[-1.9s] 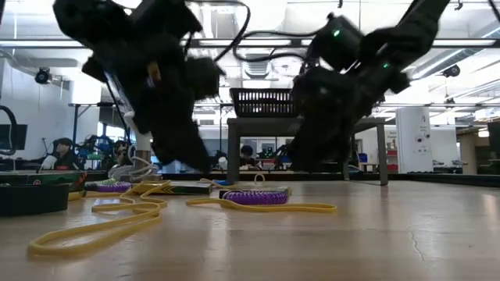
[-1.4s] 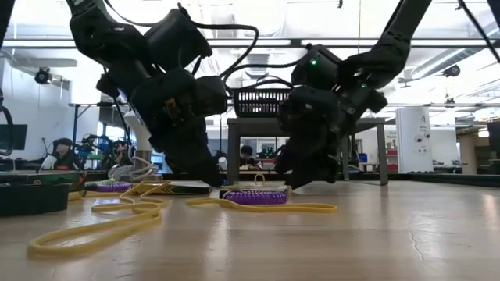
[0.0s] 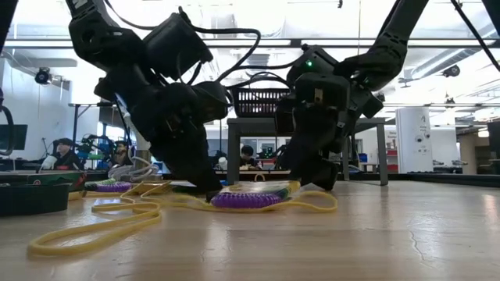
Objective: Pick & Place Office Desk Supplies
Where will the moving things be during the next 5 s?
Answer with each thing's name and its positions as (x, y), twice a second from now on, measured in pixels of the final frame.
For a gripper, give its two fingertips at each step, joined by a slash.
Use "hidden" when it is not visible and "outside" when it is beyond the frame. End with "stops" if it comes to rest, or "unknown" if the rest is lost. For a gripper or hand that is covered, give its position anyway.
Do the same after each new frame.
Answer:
Crayola crayon box: (256, 192) (252, 192) (249, 186) (251, 173) (255, 168) (251, 164) (252, 159) (260, 155) (274, 135) (303, 77) (321, 56)
purple spiral coil band: (246, 201) (240, 201) stops
robot's left gripper: (222, 196)/(222, 196) (226, 171)/(226, 171) (219, 138)/(219, 136) (236, 158)/(242, 137) (243, 162)/(246, 140) (251, 136)/(251, 135) (249, 131)/(249, 129) (257, 122)/(256, 119) (251, 76)/(249, 53) (241, 80)/(242, 62) (251, 75)/(252, 58)
robot's right gripper: (283, 167)/(285, 187) (282, 186)/(283, 186) (272, 160)/(272, 160) (268, 134)/(268, 134) (263, 128)/(263, 128) (261, 116)/(261, 117) (268, 113)/(263, 133) (270, 119)/(267, 132) (273, 109)/(273, 111) (320, 15)/(320, 17) (323, 58)/(323, 58)

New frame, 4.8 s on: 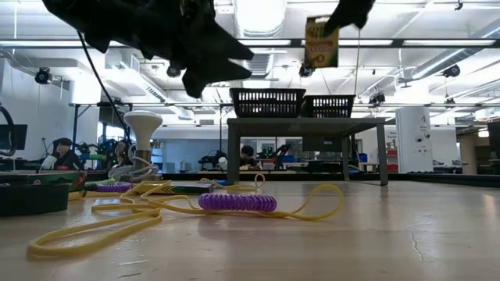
Crayola crayon box: (321, 42) (321, 77) (322, 93) (322, 96) (323, 101) hidden hidden hidden hidden hidden hidden
purple spiral coil band: (114, 187) (114, 187) (114, 187) (114, 187) (114, 187) (114, 187) (114, 187) (116, 187) (121, 186) (145, 166) (175, 155)
light green binder clip: (101, 185) (101, 185) (101, 185) (101, 185) (101, 185) (101, 185) (101, 185) (101, 185) (102, 186) (124, 166) (154, 153)
robot's left gripper: (251, 74)/(253, 56) (251, 76)/(252, 59) (250, 77)/(252, 59) (250, 77)/(252, 59) (250, 77)/(252, 59) (250, 76)/(252, 59) (247, 74)/(248, 54) (128, 150)/(127, 149) (110, 184)/(118, 185) (135, 176)/(136, 176) (164, 136)/(166, 134)
robot's right gripper: (323, 33)/(323, 34) (321, 74)/(320, 75) (322, 83)/(322, 84) (321, 88)/(320, 90) (320, 86)/(319, 93) (326, 57)/(325, 62) outside (319, 24)/(315, 30) (288, 47)/(286, 51) stops

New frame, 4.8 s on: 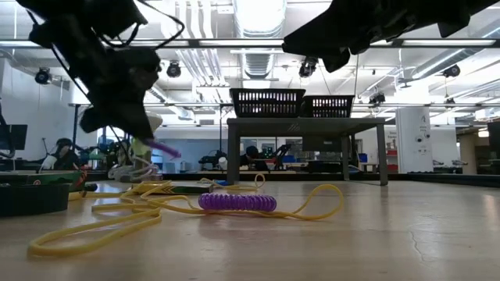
purple spiral coil band: (161, 148) (195, 165) (186, 187) stops
light green binder clip: (141, 146) (175, 162) (175, 168) (185, 179) (184, 179) (190, 179) (193, 180) (193, 180) (193, 180) (203, 139) (245, 78)
robot's left gripper: (151, 139)/(152, 138) (184, 159)/(185, 158) (179, 165)/(185, 154) (186, 156)/(191, 148) (188, 177)/(193, 171) (191, 175)/(191, 175) (199, 148)/(199, 148) (214, 159)/(215, 159) (208, 172)/(208, 172) (219, 125)/(219, 125) (266, 28)/(266, 28)
robot's right gripper: (284, 44)/(283, 48) (285, 46)/(283, 50) (284, 48)/(283, 52) (283, 49)/(282, 52) (283, 49)/(282, 52) (283, 49)/(282, 52) (283, 49)/(282, 52) (283, 49)/(282, 52) (283, 49)/(282, 52) (284, 49)/(283, 52) (339, 5)/(337, 8)

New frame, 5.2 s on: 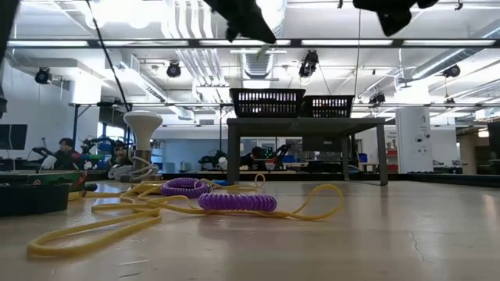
light green binder clip: (262, 53) (262, 90) hidden hidden hidden hidden hidden hidden hidden hidden hidden
robot's left gripper: (276, 44)/(276, 44) (270, 90)/(270, 90) (265, 105)/(265, 105) (258, 97)/(262, 96) (243, 41)/(244, 37) (181, 105)/(183, 99) (146, 157)/(149, 152) (152, 143)/(152, 138) (172, 148)/(172, 144) (151, 159)/(151, 154) (148, 163)/(146, 160)
robot's right gripper: (357, 1)/(355, 4) (356, 32)/(355, 34) (349, 32)/(348, 34) (348, 30)/(347, 33) (351, 50)/(351, 52) (350, 64)/(350, 68) (284, 112)/(286, 118) (323, 148)/(321, 150) (291, 142)/(291, 146) (278, 137)/(276, 144) (332, 146)/(311, 161)

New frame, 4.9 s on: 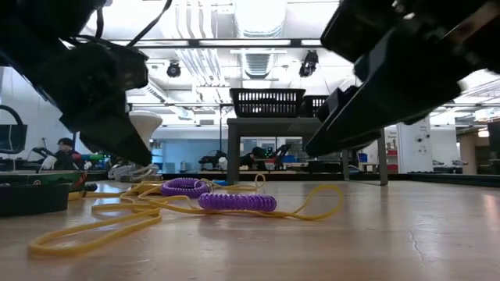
purple spiral coil band: (237, 202) (237, 202) (237, 202) (237, 202) (265, 203) (287, 205) stops
yellow rubber band: (248, 204) (248, 204) (245, 203) (249, 205) (280, 208) hidden (237, 25) (261, 55) hidden hidden hidden
robot's left gripper: (149, 163)/(148, 159) (148, 163)/(146, 159) (155, 140)/(152, 136) (157, 133)/(155, 129) (160, 131)/(158, 126) (162, 129)/(160, 125) (162, 130)/(160, 125) (162, 129)/(161, 125) (162, 129)/(161, 125) (162, 129)/(161, 125) (170, 117)/(169, 111)
robot's right gripper: (330, 134)/(311, 151) (300, 220)/(295, 216) (325, 61)/(325, 61) (315, 147)/(310, 154) (321, 216)/(320, 216) outside outside (266, 41)/(266, 41) (274, 67)/(274, 67) (269, 49)/(275, 52) (259, 27)/(260, 34)

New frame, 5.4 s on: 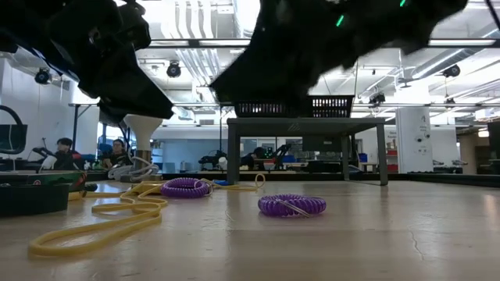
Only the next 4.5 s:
robot's right gripper: (210, 92)/(216, 101) (192, 147)/(205, 153) (207, 154)/(217, 157) (199, 146)/(205, 147) (193, 139)/(199, 140) (178, 176)/(183, 173) (209, 174)/(209, 174) (208, 183)/(214, 186) (200, 177)/(210, 181) (196, 191)/(208, 193)

